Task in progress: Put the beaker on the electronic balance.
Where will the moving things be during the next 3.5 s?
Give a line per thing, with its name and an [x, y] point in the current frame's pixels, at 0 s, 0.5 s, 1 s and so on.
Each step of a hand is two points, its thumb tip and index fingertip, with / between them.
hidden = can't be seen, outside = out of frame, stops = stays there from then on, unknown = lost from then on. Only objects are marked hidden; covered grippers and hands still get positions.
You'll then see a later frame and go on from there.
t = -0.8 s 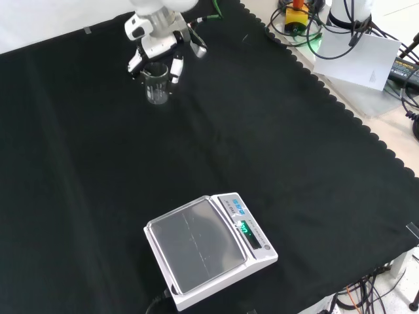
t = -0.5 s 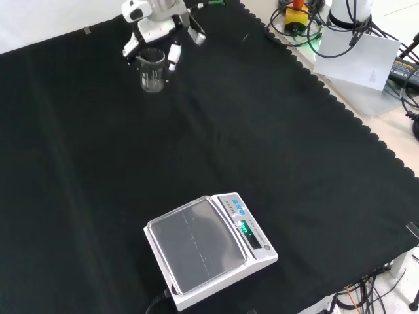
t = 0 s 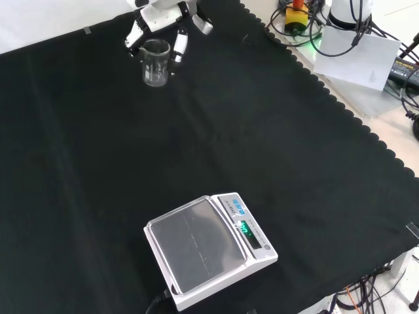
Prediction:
clear glass beaker: [155, 63] [164, 86] [168, 120] [191, 175] [210, 202] [214, 211] [213, 216] [212, 220]
white five-fingered robot hand: [174, 69]/[139, 57] [184, 92]/[148, 83] [190, 124]/[151, 120] [214, 177]/[176, 180] [232, 200]/[197, 209] [236, 208]/[201, 220] [237, 211]/[194, 230] [239, 213]/[185, 241]

